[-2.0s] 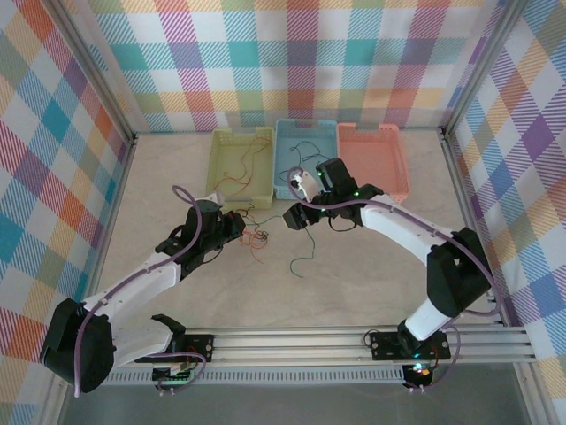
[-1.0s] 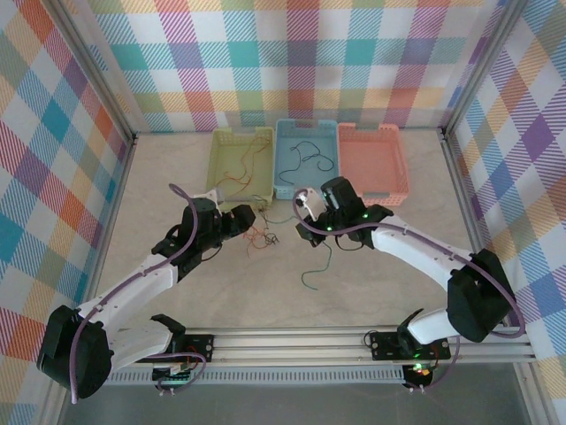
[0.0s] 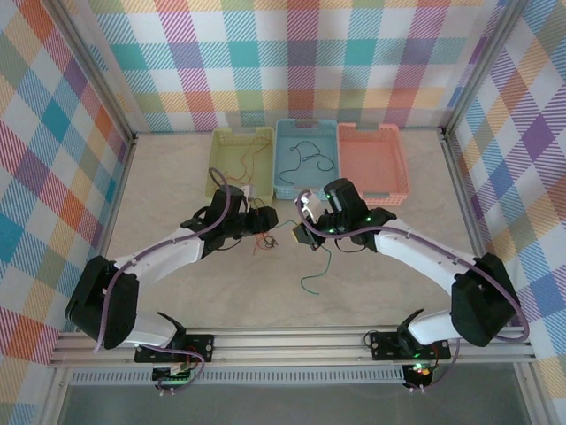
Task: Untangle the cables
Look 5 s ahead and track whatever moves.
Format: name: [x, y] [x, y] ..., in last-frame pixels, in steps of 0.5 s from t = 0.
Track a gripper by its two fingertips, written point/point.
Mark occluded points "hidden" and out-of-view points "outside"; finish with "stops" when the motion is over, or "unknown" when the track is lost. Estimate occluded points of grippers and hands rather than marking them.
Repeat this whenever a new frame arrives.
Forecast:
green cable: [311, 253] [317, 255] [344, 218] [372, 182] [369, 160] [371, 174] [383, 171] stops
black cable: [268, 233] [264, 246] [264, 247] [264, 247] [264, 247] [264, 247] [268, 245] [272, 244] stops
robot's left gripper: [261, 221]/[276, 217] [257, 223]/[263, 222] [257, 224]/[261, 223] [257, 225]/[261, 223] [257, 225]/[261, 223] [257, 226]/[261, 225] [257, 223]/[264, 221] [243, 214]/[255, 210] [250, 230]/[262, 226] [251, 234]/[260, 231] [258, 233]/[259, 233]
robot's right gripper: [292, 232]/[293, 232] [307, 231]/[308, 230] [338, 209]/[339, 208] [384, 148]/[385, 148] [382, 137]/[384, 137] [380, 154]/[389, 154] [372, 144]/[385, 146] [305, 201]/[312, 200] [282, 229]/[292, 224] stops

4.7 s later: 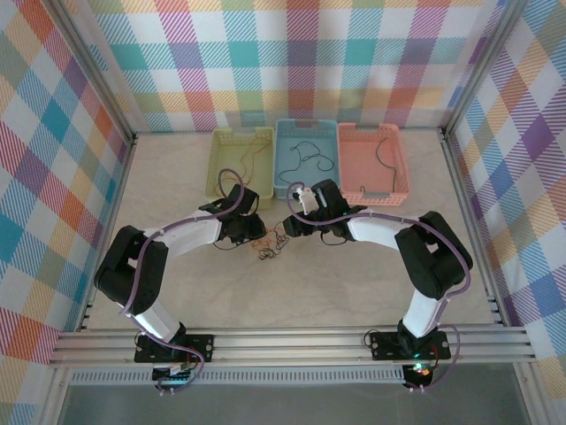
orange cable: [264, 240] [272, 237] [279, 233] [286, 230] [293, 232] [300, 234] [304, 231] [303, 232] [300, 229] [305, 241] [307, 241]
robot's left gripper: [255, 234]/[261, 232] [261, 233]/[262, 232] [270, 217]/[271, 217] [277, 218]/[277, 218] [282, 220]/[282, 220] [293, 230]/[293, 230] [296, 232]/[296, 232] [291, 224]/[291, 224] [283, 221]/[283, 221] [290, 229]/[290, 229] [297, 234]/[297, 234]
robot's right gripper: [284, 226]/[294, 222] [285, 226]/[295, 222] [290, 219]/[300, 212] [294, 222]/[304, 213] [296, 225]/[307, 216] [302, 219]/[313, 212] [315, 215]/[326, 210] [334, 210]/[345, 209] [344, 212]/[355, 212] [313, 218]/[324, 211] [300, 232]/[307, 223]

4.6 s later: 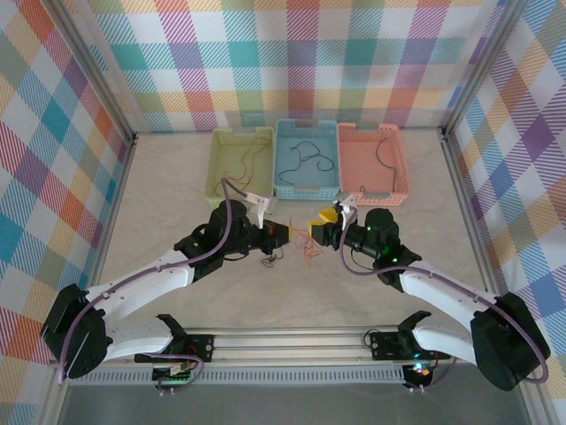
orange cable: [306, 243] [307, 240] [307, 238] [307, 235] [301, 229] [291, 234] [283, 248] [289, 256] [302, 257] [316, 259] [314, 245]
robot's left gripper: [293, 230]/[293, 230] [297, 234]/[298, 234] [300, 236]/[300, 236] [298, 233]/[299, 233] [291, 227]/[291, 227] [277, 218]/[277, 218] [274, 220]/[274, 220] [293, 234]/[293, 234] [297, 236]/[297, 237] [314, 243]/[314, 243] [296, 236]/[297, 237]
robot's right gripper: [309, 222]/[319, 214] [297, 233]/[305, 224] [294, 233]/[301, 225] [299, 223]/[309, 217] [318, 217]/[327, 215] [335, 215]/[341, 215] [333, 215]/[340, 215] [301, 225]/[308, 217] [287, 243]/[292, 232] [291, 233]/[294, 228] [298, 225]/[298, 224]

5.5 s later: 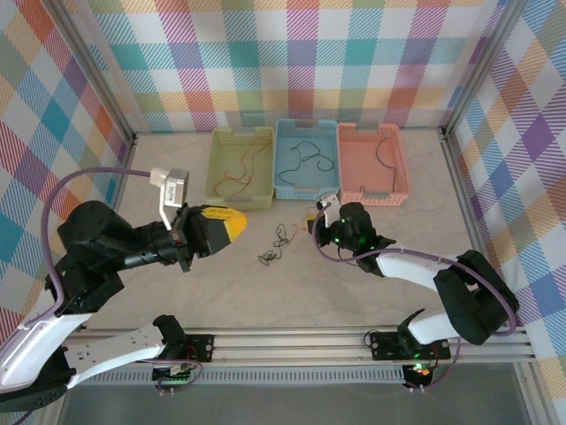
orange cable: [308, 227] [303, 241] [301, 251] [302, 251] [302, 248] [302, 245] [302, 244] [303, 243] [300, 239] [297, 235] [293, 231]
robot's left gripper: [252, 219]/[252, 219] [280, 243]/[286, 245] [275, 241]/[292, 247] [274, 249]/[292, 257] [275, 240]/[293, 252] [281, 235]/[297, 248] [288, 235]/[294, 240] [283, 230]/[295, 239] [286, 227]/[299, 237] [293, 229]/[293, 230] [274, 219]/[275, 219]
robot's right gripper: [307, 220]/[308, 219] [305, 223]/[305, 222] [299, 230]/[299, 229] [300, 233]/[301, 232] [300, 223]/[301, 222] [298, 223]/[298, 223] [298, 224]/[298, 224] [297, 225]/[298, 224] [296, 225]/[296, 224] [296, 225]/[296, 224] [308, 226]/[308, 225]

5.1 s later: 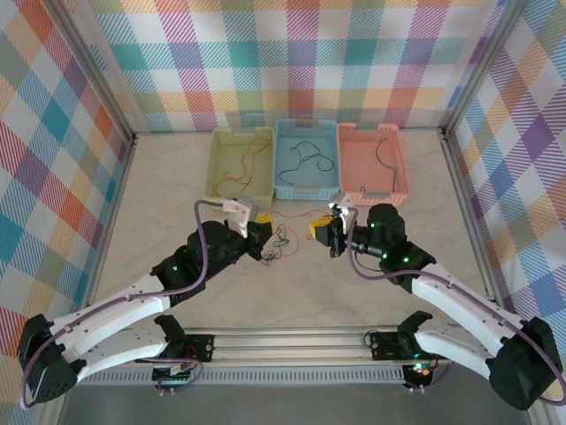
orange cable: [293, 230] [292, 236] [287, 236] [281, 235] [275, 234] [268, 226] [232, 251] [255, 247] [273, 251] [300, 251] [292, 233]
robot's left gripper: [271, 218]/[272, 218] [269, 222]/[270, 222] [259, 232]/[259, 233] [257, 228]/[257, 228] [246, 217]/[246, 218] [234, 205]/[235, 205] [225, 195]/[226, 196] [252, 210]/[252, 210] [274, 215]/[275, 215] [282, 211]/[283, 211] [289, 199]/[289, 199]
robot's right gripper: [310, 225]/[311, 224] [325, 219]/[326, 218] [323, 224]/[326, 222] [323, 223]/[326, 222] [322, 224]/[326, 222] [322, 224]/[327, 222] [325, 223]/[330, 221] [313, 226]/[323, 220] [302, 238]/[310, 226] [303, 237]/[312, 224] [313, 237]/[323, 228]

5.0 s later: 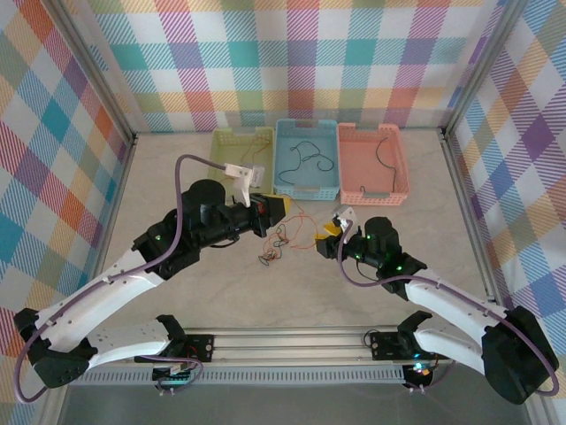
orange cable: [292, 233] [299, 225] [303, 222] [305, 221] [308, 219] [310, 218] [306, 215] [292, 228] [295, 220] [299, 212] [300, 211]
robot's left gripper: [288, 200]/[289, 200] [303, 182]/[303, 182] [307, 178]/[308, 178] [309, 179]/[310, 179] [311, 181]/[312, 181] [311, 181]/[312, 181] [301, 176]/[302, 177] [287, 169]/[287, 170] [292, 167]/[292, 167] stops
robot's right gripper: [314, 237]/[323, 228] [304, 246]/[311, 237] [302, 244]/[308, 236] [298, 244]/[304, 235] [295, 240]/[301, 232] [297, 236]/[297, 235] [299, 233]/[300, 233] [303, 234]/[304, 233] [298, 240]/[306, 228] [290, 229]/[300, 219] [290, 227]/[297, 222]

